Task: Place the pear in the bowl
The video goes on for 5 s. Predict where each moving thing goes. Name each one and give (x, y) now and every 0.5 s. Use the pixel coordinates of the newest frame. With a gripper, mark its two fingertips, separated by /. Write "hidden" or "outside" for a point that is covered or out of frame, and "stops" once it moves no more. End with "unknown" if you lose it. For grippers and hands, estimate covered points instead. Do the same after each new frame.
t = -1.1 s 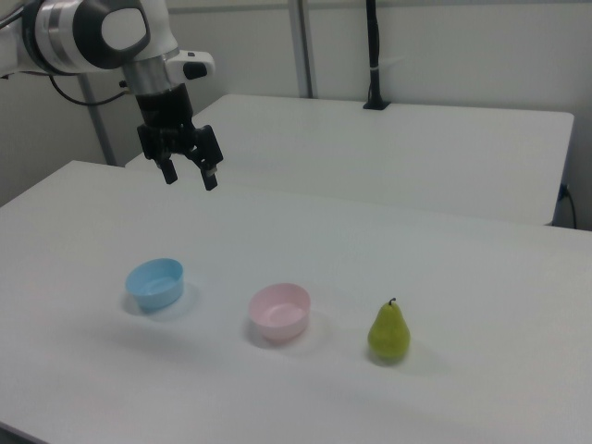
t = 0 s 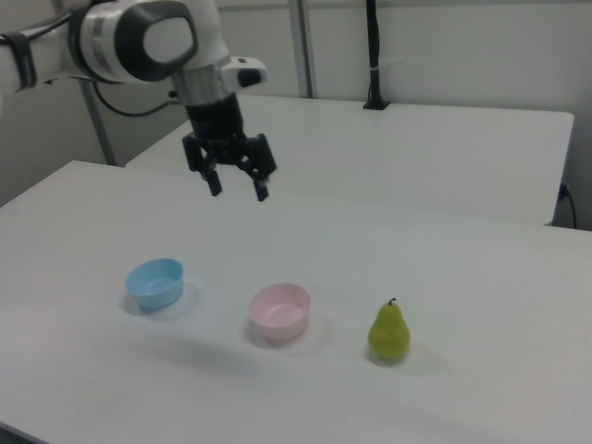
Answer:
green pear: (389, 333) (389, 333) (389, 333) (389, 333) (390, 331) (378, 322) (320, 292) (287, 282) (282, 294) (277, 306) (277, 306)
gripper: (263, 198)/(221, 194) (341, 237)/(294, 234) (394, 292)/(344, 288) (415, 328)/(365, 322) (411, 340)/(375, 336) (410, 335)/(375, 331) (349, 293)/(318, 287) (286, 294)/(258, 287) (292, 307)/(265, 300) (298, 290)/(260, 281) (246, 221)/(209, 215)

